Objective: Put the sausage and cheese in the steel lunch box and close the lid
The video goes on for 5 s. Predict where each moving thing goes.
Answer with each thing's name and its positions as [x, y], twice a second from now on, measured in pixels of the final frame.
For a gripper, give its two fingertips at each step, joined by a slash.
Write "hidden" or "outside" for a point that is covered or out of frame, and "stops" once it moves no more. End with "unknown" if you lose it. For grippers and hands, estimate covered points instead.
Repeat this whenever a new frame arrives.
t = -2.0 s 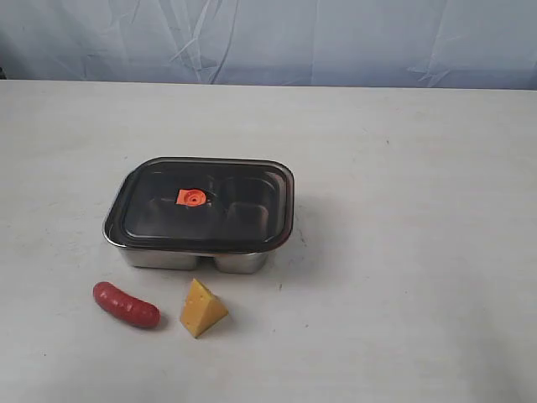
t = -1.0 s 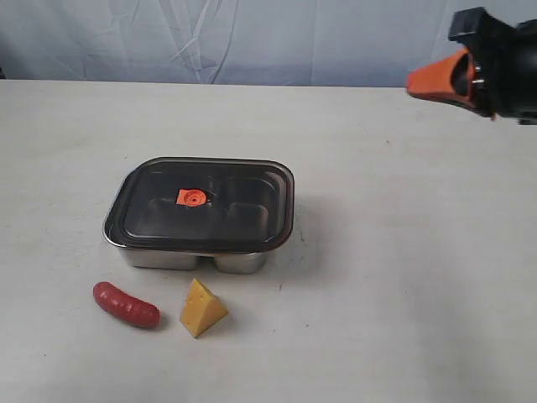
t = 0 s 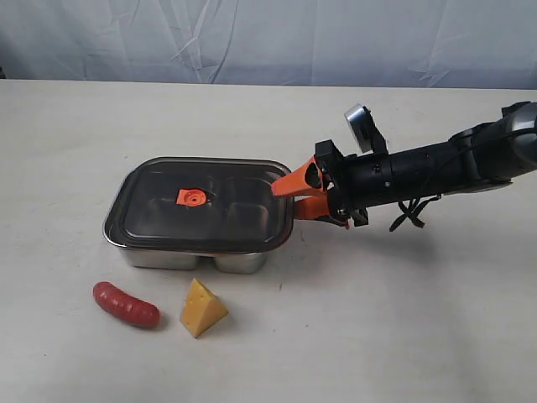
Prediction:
dark transparent lid with orange valve: [201, 204] [200, 202] [199, 196] [214, 185] [287, 167] [361, 150] [371, 181] [353, 226] [353, 243] [353, 250] [353, 250]
robot's right gripper: [266, 190]/[283, 212] [266, 201]/[272, 209] [262, 199]/[267, 207] [258, 159]/[262, 167] [287, 81]/[292, 88] [416, 58]/[427, 50] [387, 217]/[390, 202] [361, 297]/[363, 281] [346, 312]/[353, 281] [311, 257]/[311, 257] [301, 259]/[301, 259]

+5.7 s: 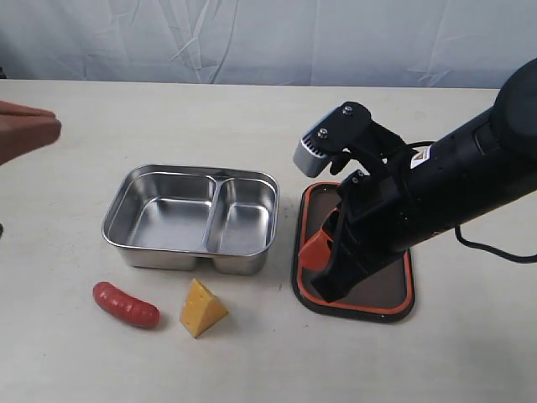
red sausage: [126, 306] [126, 306] [126, 306] [125, 310] [120, 321] [146, 260] [177, 189] [175, 213] [179, 210] stops
robot's left gripper: [57, 124]/[57, 125] [119, 258]/[98, 325] [138, 290]/[104, 346] [143, 294]/[111, 342] [133, 312]/[115, 340] [151, 232]/[139, 266] [184, 174]/[187, 202] [167, 168]/[178, 209] [167, 259]/[194, 312] [173, 262]/[211, 305] [189, 266]/[226, 312]
robot's right gripper: [301, 260]/[301, 260] [302, 260]/[302, 260] [317, 284]/[317, 284] [324, 289]/[324, 289] [323, 286]/[323, 286] [323, 283]/[323, 283] [323, 283]/[323, 283] [324, 289]/[324, 289] [333, 299]/[333, 299] [347, 254]/[347, 254] [356, 245]/[356, 245]

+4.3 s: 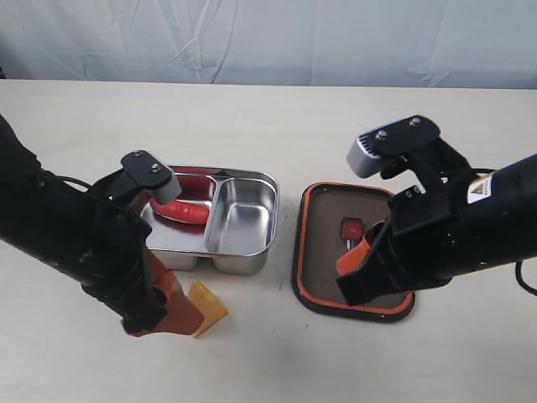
yellow cheese wedge: [202, 309] [202, 309] [202, 309] [203, 313] [208, 308] [221, 243] [237, 203] [244, 222] stops
robot's left gripper: [167, 279]/[199, 327] [179, 263]/[217, 305] [192, 273]/[228, 319] [195, 307]/[213, 330] [194, 331]/[211, 355] [208, 209]/[230, 232] [226, 188]/[249, 211] [232, 196]/[248, 213] [237, 192]/[237, 192] [227, 203]/[227, 204] [227, 204]/[227, 204]
robot's right gripper: [340, 270]/[340, 270] [355, 245]/[355, 245] [357, 247]/[357, 247] [359, 247]/[359, 247] [362, 252]/[362, 252] [366, 227]/[366, 227] [377, 220]/[377, 220] [446, 212]/[446, 212] [461, 228]/[461, 228] [399, 275]/[433, 277] [392, 289]/[419, 291]

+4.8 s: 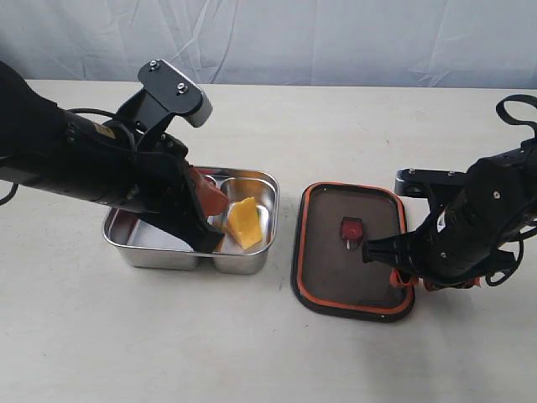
dark transparent lid with orange valve: [353, 250] [353, 251] [367, 251] [370, 209] [347, 163] [313, 143] [291, 142] [262, 153] [250, 146] [182, 104] [172, 95]
robot's left gripper: [227, 204]/[227, 204] [226, 221]/[226, 222] [217, 225]/[239, 243] [205, 175]/[237, 171] [212, 149]/[237, 139] [213, 144]/[238, 134] [221, 140]/[244, 128] [225, 136]/[244, 127] [221, 138]/[228, 135] [165, 104]/[174, 106] [140, 81]/[147, 95]
robot's right gripper: [390, 284]/[423, 286] [401, 291]/[413, 291] [419, 289]/[431, 288] [429, 246]/[441, 245] [402, 213]/[414, 214] [371, 200]/[382, 201] [351, 201]/[363, 202] [328, 209]/[340, 209] [320, 196]/[350, 196] [341, 143]/[374, 140] [364, 111]/[398, 109]

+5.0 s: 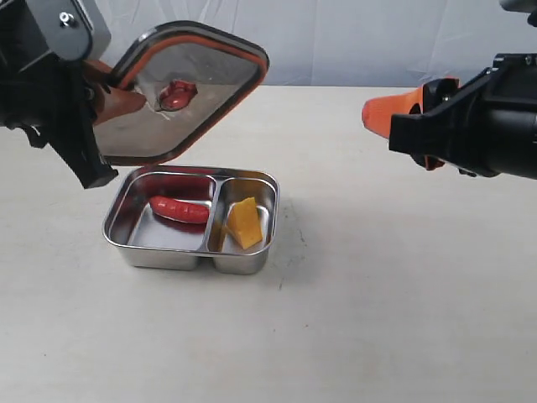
dark transparent lid with orange valve: [172, 95] [192, 76] [216, 60] [248, 56] [249, 56] [254, 55] [264, 46] [232, 92] [231, 138] [219, 145] [208, 152]
robot's left gripper: [140, 81]/[147, 95] [156, 51]/[163, 68] [192, 43]/[196, 63] [205, 32]/[209, 52] [205, 31]/[209, 52] [216, 36]/[219, 57] [226, 19]/[230, 41] [221, 61]/[222, 81] [235, 114]/[234, 131] [252, 128]/[250, 144] [210, 123]/[210, 137]
robot's right gripper: [364, 111]/[398, 109] [387, 32]/[400, 75] [366, 53]/[373, 99] [363, 52]/[368, 99] [356, 31]/[360, 66] [353, 3]/[360, 64] [348, 13]/[353, 60] [321, 94]/[321, 95] [313, 141]/[313, 141] [276, 118]/[276, 118] [301, 96]/[301, 96]

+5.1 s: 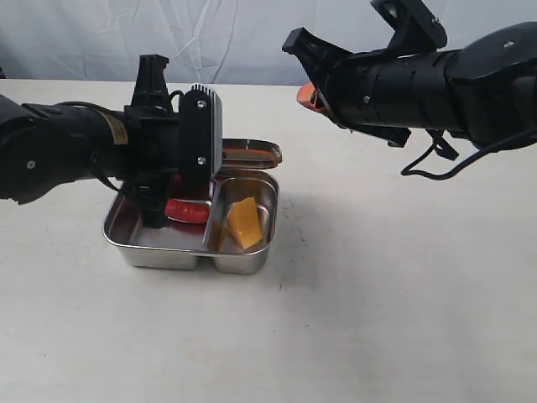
dark transparent lid with orange valve: [206, 154] [200, 170] [198, 175] [190, 198] [190, 200] [178, 208] [176, 215] stops
steel two-compartment lunch box: [193, 217] [190, 208] [189, 209] [185, 214] [183, 217] [172, 224] [173, 228] stops
red sausage: [179, 210] hidden hidden hidden hidden hidden hidden hidden [165, 214] hidden [165, 214]
yellow cheese wedge: [244, 222] [241, 212] [239, 214] [231, 222] [229, 225] [220, 231] [219, 236] stops
robot's left gripper: [211, 133]/[210, 146] [207, 166]/[206, 179] [199, 185]/[198, 197] [186, 205]/[182, 239] [183, 211]/[178, 248] [182, 207]/[174, 259] [169, 212]/[158, 267] [153, 207]/[141, 259] [174, 213]/[174, 213] [181, 216]/[181, 216] [116, 166]/[117, 167]
robot's right gripper: [301, 96]/[301, 96] [316, 92]/[316, 92] [315, 102]/[315, 102] [308, 110]/[308, 110] [308, 100]/[308, 100] [308, 101]/[308, 101] [305, 108]/[305, 108] [303, 113]/[303, 113] [302, 122]/[302, 122] [299, 128]/[299, 128] [213, 193]/[213, 193]

